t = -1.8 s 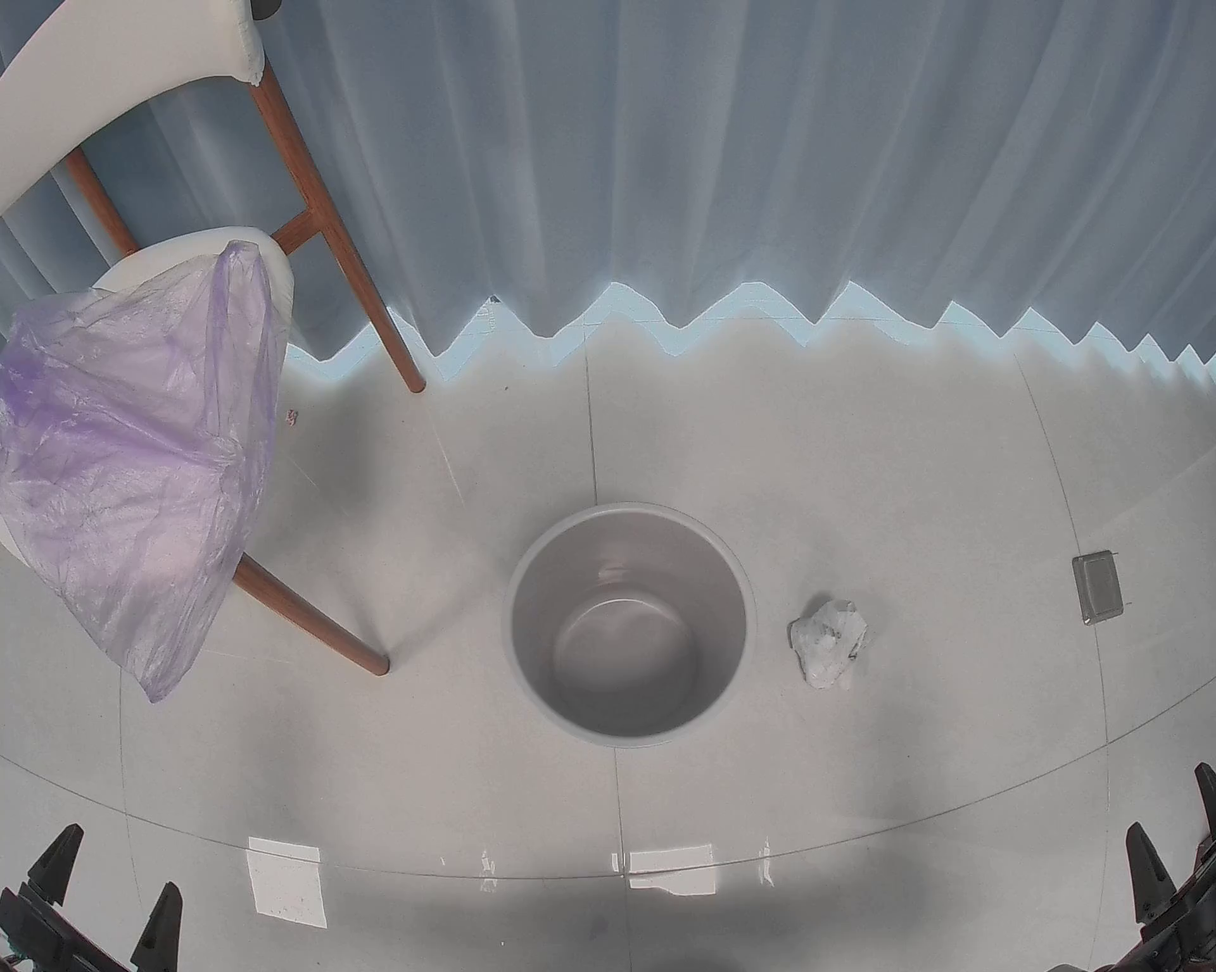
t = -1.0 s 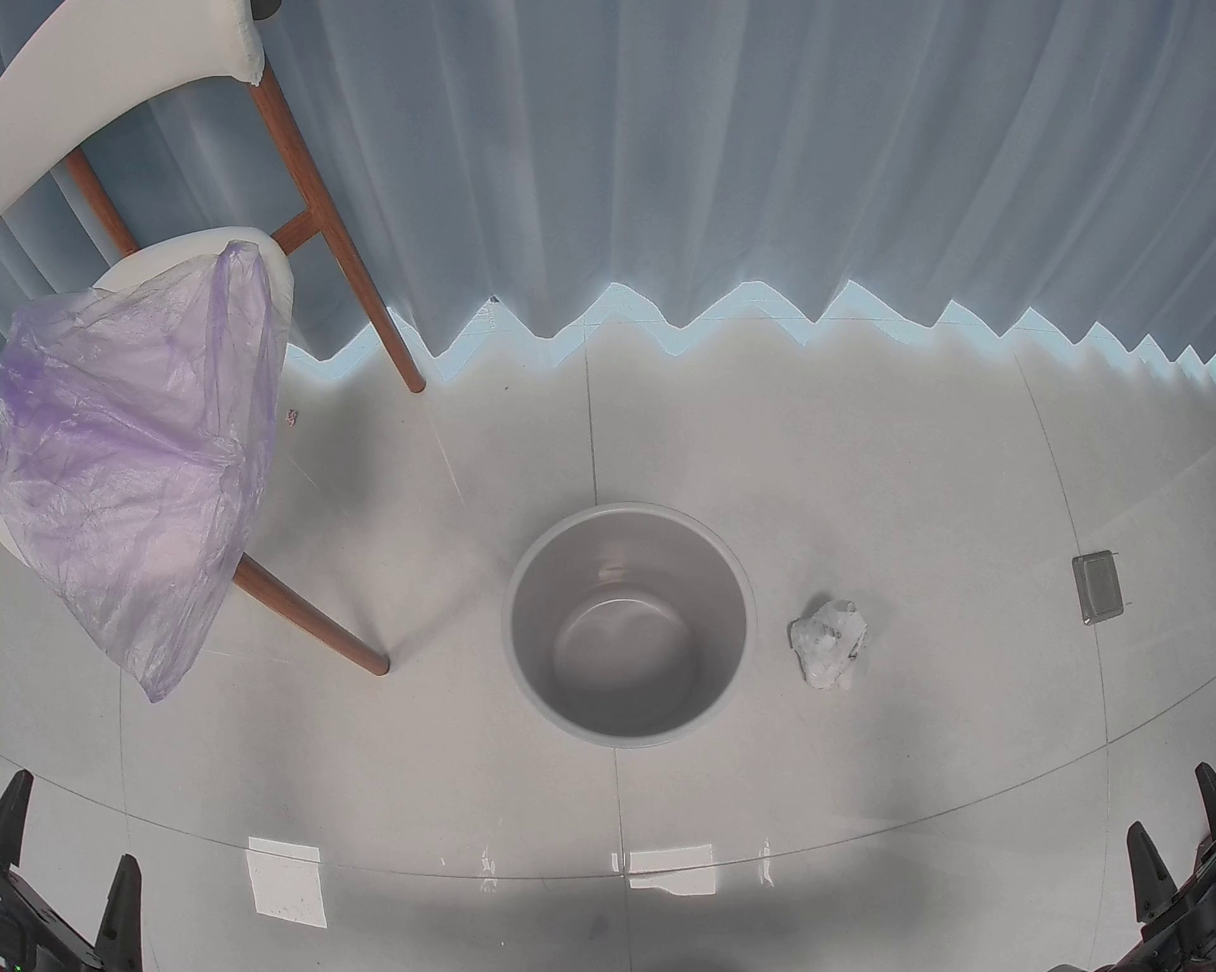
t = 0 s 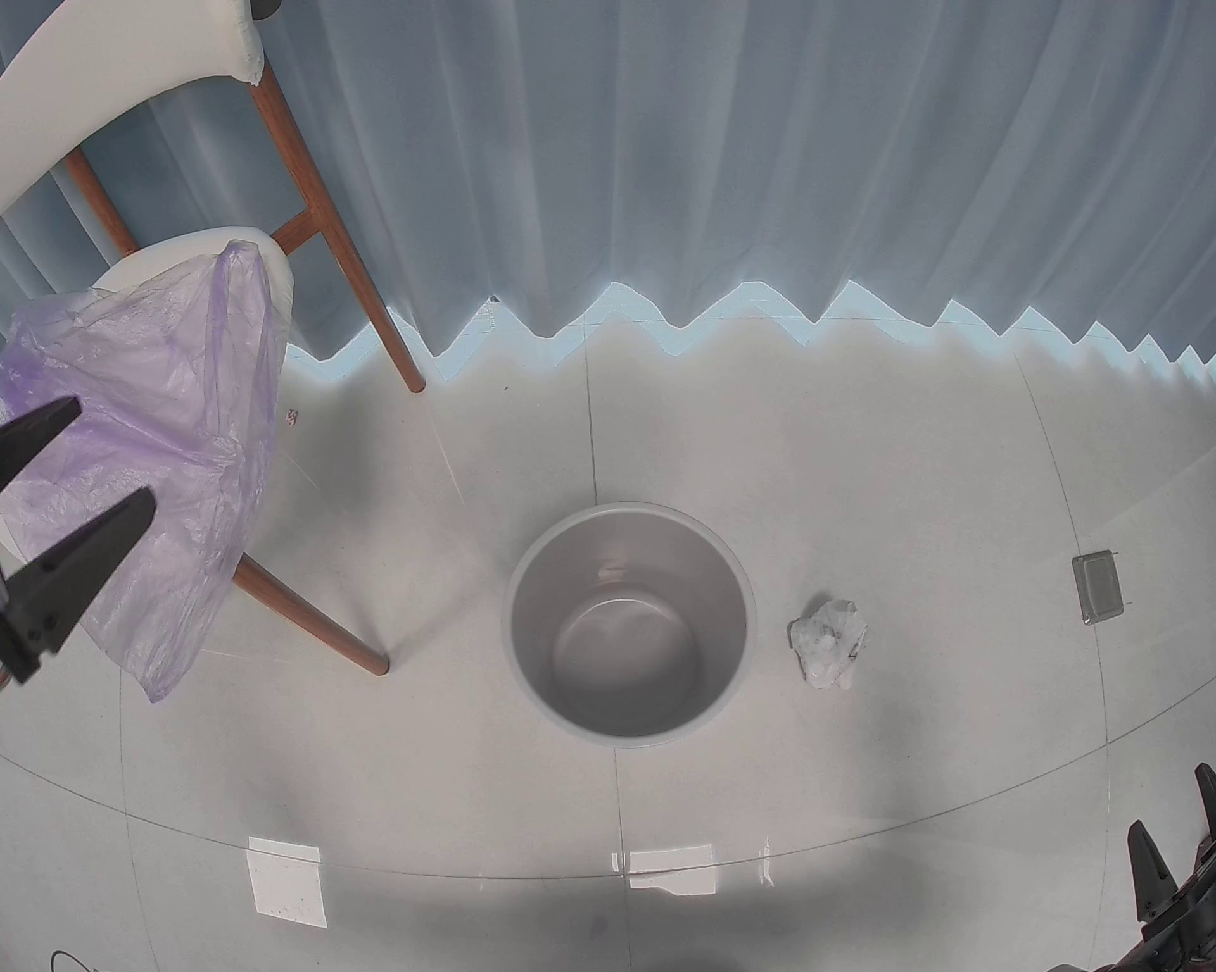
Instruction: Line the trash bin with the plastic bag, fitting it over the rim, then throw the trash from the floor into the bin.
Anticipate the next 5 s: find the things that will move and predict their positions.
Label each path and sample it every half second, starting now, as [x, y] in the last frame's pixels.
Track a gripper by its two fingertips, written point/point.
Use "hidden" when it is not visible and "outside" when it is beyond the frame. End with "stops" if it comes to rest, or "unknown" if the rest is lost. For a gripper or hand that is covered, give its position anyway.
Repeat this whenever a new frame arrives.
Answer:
purple plastic bag: [144, 448] [144, 448] [144, 448] [144, 448] [141, 445] [144, 447] [198, 444] [264, 439] [376, 475] [519, 576] [560, 619]
robot's left gripper: [72, 397]/[139, 489] [191, 376]/[303, 441] [210, 386]/[315, 457] [207, 385]/[305, 450] [231, 412]/[257, 428] [215, 398]/[221, 399] [217, 377]/[222, 376] [276, 294]/[281, 293] [456, 387]/[462, 389] [567, 424]/[574, 427] [523, 478]/[528, 480]

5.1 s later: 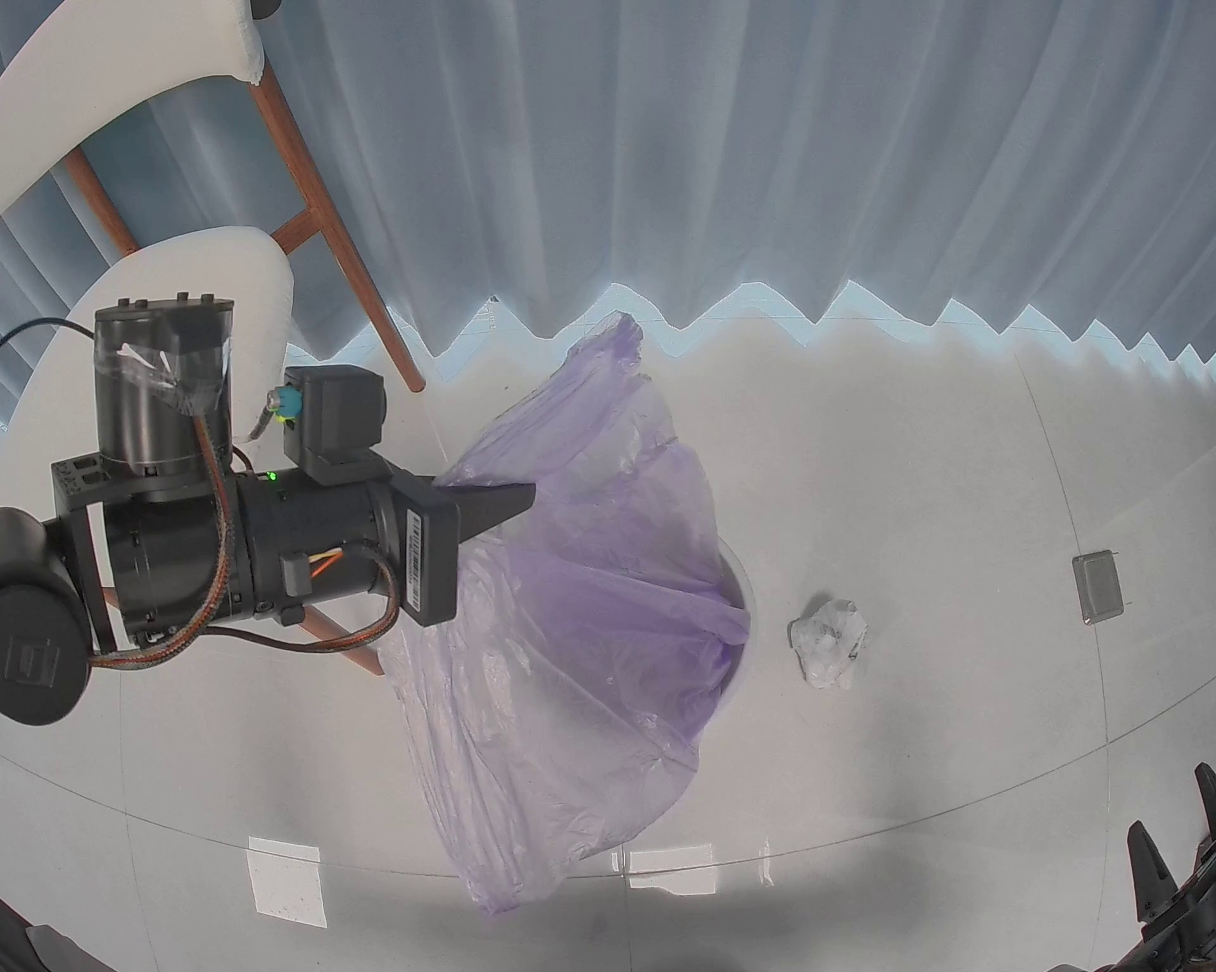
purple plastic bag: [566, 625] [551, 621] [608, 640] [664, 666] [679, 689] [682, 696] [683, 698] [685, 700] [687, 698] [689, 695] [686, 687]
robot's left gripper: [521, 485]/[527, 487] [550, 454]/[555, 457] [621, 480]/[626, 482] [680, 562]/[686, 566] [674, 651]/[678, 656] [675, 667]/[679, 672] [696, 681]/[700, 686] [696, 686]/[700, 691] [697, 689]/[706, 698] [587, 645]/[694, 743] [488, 714]/[587, 810]
robot's right gripper: [1132, 831]/[1194, 775] [1132, 832]/[1194, 775] [1129, 835]/[1193, 775] [1153, 819]/[1203, 755] [1080, 759]/[1102, 734] [879, 610]/[936, 632] [759, 570]/[834, 592] [733, 582]/[790, 596] [751, 574]/[756, 575] [758, 559]/[763, 560] [760, 548]/[764, 549]

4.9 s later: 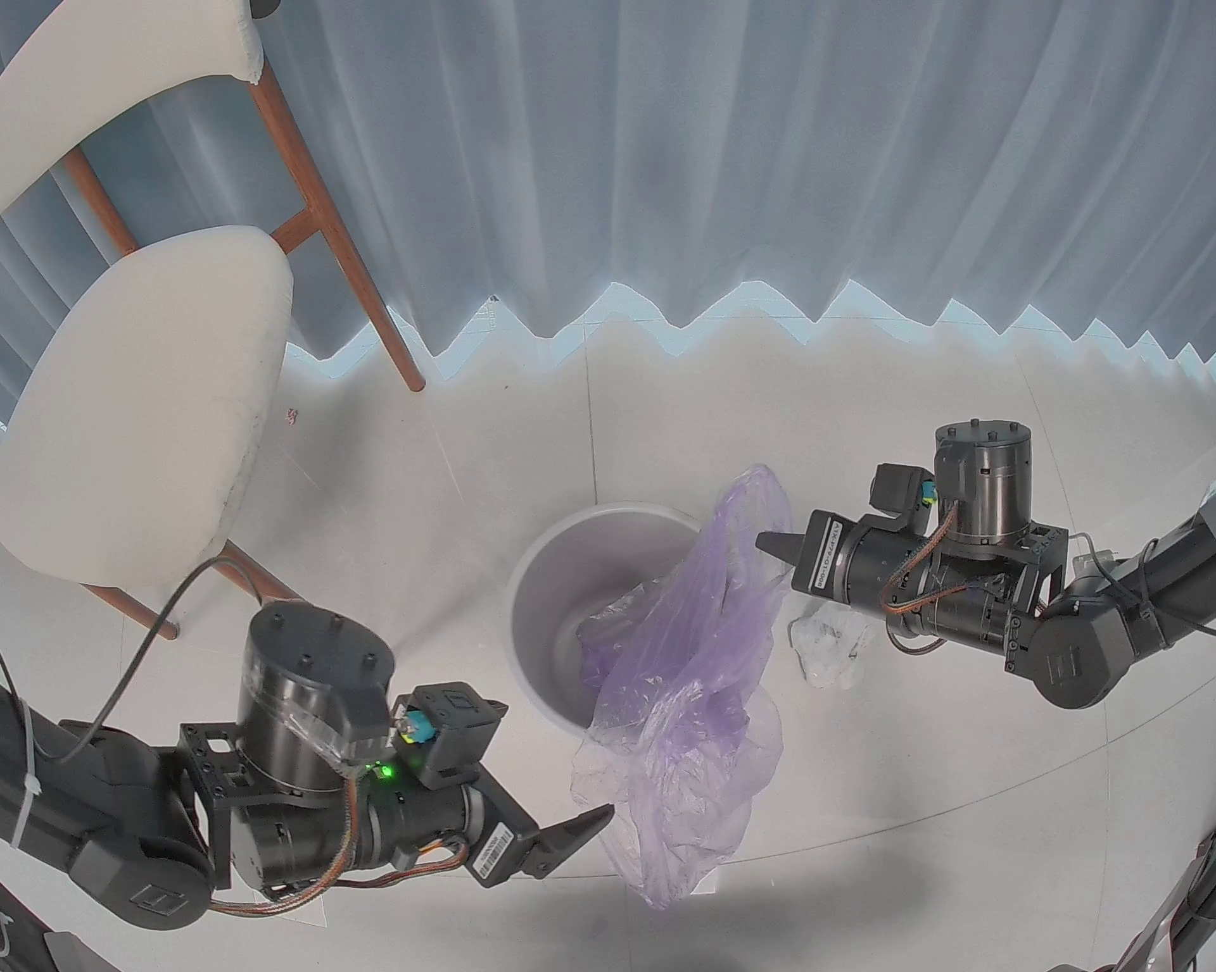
purple plastic bag: [686, 687] [686, 687] [686, 685] [682, 674] [646, 608] [616, 554] [608, 550] [603, 551] [604, 571] stops
robot's left gripper: [506, 709]/[607, 806] [500, 707]/[597, 799] [548, 704]/[637, 791] [597, 716]/[628, 743] [597, 589]/[601, 591] [519, 525]/[524, 526] [468, 490]/[472, 491] [486, 532]/[490, 531] [493, 558]/[497, 557] [507, 570]/[511, 569] [511, 575]/[516, 574]
robot's right gripper: [759, 549]/[764, 550] [759, 534]/[764, 535] [762, 530]/[766, 531] [766, 523]/[770, 524] [764, 465]/[768, 467] [783, 405]/[787, 407] [782, 363]/[785, 365] [757, 402]/[760, 403] [727, 426]/[756, 429] [757, 376]/[814, 416] [755, 425]/[825, 479]

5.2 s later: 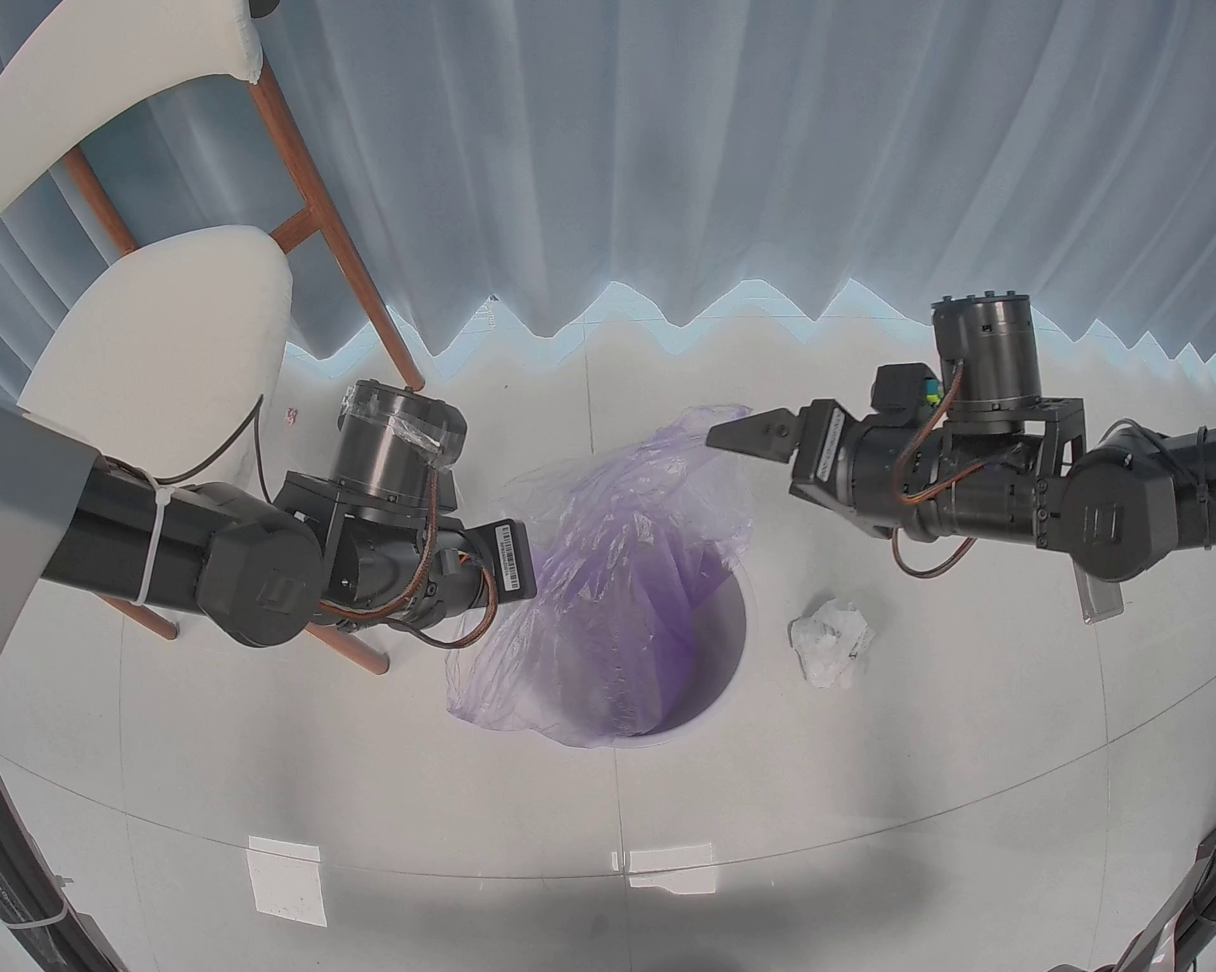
purple plastic bag: [600, 579] [597, 579] [589, 575] [581, 571] [597, 563] [625, 553] [632, 547] [639, 544] [651, 540] [660, 533] [641, 564]
robot's left gripper: [514, 569]/[519, 568] [523, 566]/[528, 564] [528, 567]/[533, 566] [516, 555]/[521, 554] [476, 553]/[480, 552] [453, 621]/[457, 620] [414, 610]/[494, 594] [231, 563]/[327, 541] [78, 720]/[157, 735] [77, 828]/[144, 847] [75, 824]/[150, 859]
robot's right gripper: [709, 449]/[790, 499] [637, 492]/[731, 532] [568, 503]/[668, 540] [609, 518]/[615, 520] [679, 510]/[685, 512] [753, 468]/[758, 469] [761, 469]/[766, 469] [796, 454]/[800, 455] [821, 475]/[825, 475] [844, 473]/[848, 473] [782, 547]/[786, 547]

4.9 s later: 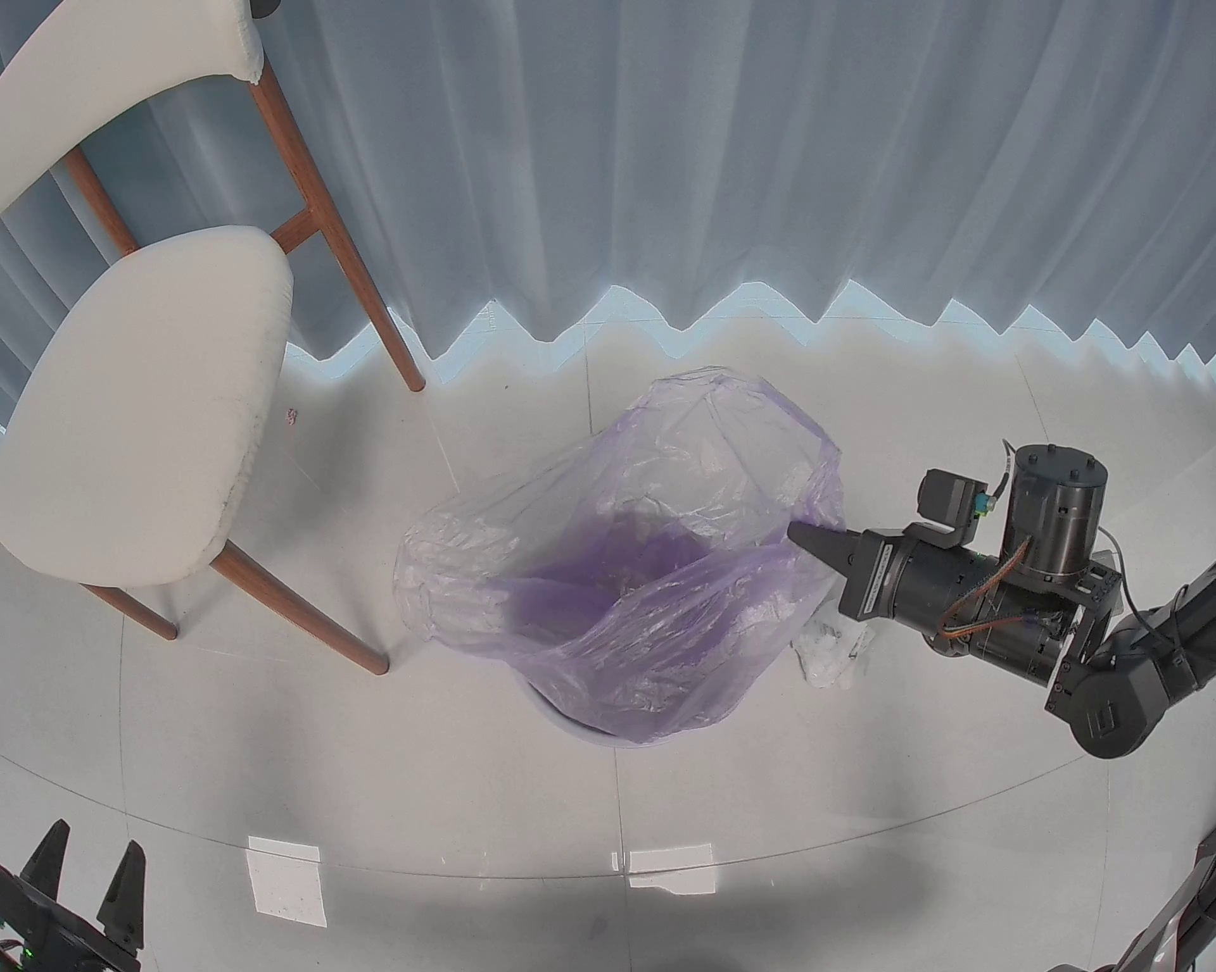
purple plastic bag: [642, 562] [635, 574] [628, 586] [621, 598] [617, 587] [612, 575] [638, 586] [654, 594] [666, 604] [675, 612] [673, 618]
robot's left gripper: [65, 824]/[135, 846] [98, 831]/[191, 898] [78, 828]/[170, 884] [77, 827]/[168, 884] [77, 827]/[168, 884] [77, 827]/[168, 884] [77, 827]/[168, 884] [77, 827]/[168, 884] [78, 828]/[170, 885] outside/[36, 782] [133, 592]/[173, 647]
robot's right gripper: [791, 540]/[795, 540] [772, 537]/[776, 537] [761, 561]/[765, 560] [761, 655]/[765, 651] [686, 624]/[690, 621] [721, 496]/[725, 494] [792, 546]/[795, 544] [805, 604]/[809, 602] [809, 639]/[813, 636] [814, 694]/[817, 691] [800, 710]/[803, 706]

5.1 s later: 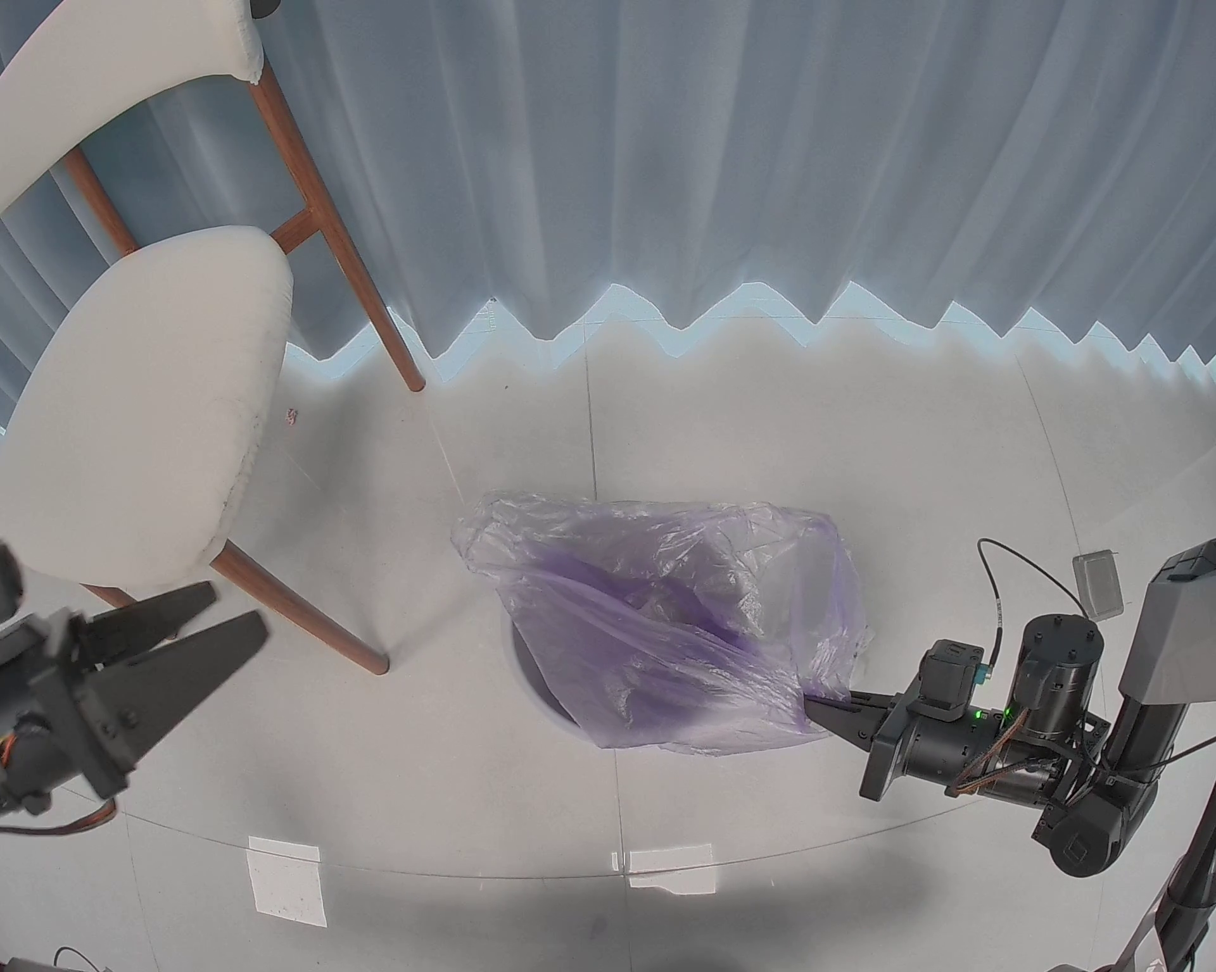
purple plastic bag: [673, 619] [670, 619] [667, 621] [663, 613] [659, 598] [653, 589] [642, 590] [638, 602] [630, 617] [623, 628] [619, 634]
robot's left gripper: [207, 585]/[249, 619] [469, 600]/[541, 535] [495, 605]/[566, 565] [533, 608]/[599, 567] [540, 603]/[544, 601] [521, 520]/[523, 518] [524, 563]/[526, 561] [503, 610]/[506, 608] [498, 659]/[501, 657] [490, 675]/[493, 674] [482, 718]/[485, 717]
robot's right gripper: [799, 710]/[802, 707] [797, 700]/[800, 696] [787, 715]/[790, 710] [779, 730]/[782, 726] [782, 712]/[785, 708] [787, 557]/[790, 557] [777, 591]/[780, 591] [776, 642]/[780, 642] [743, 699]/[746, 698] [745, 715]/[748, 715] [749, 736]/[752, 736]

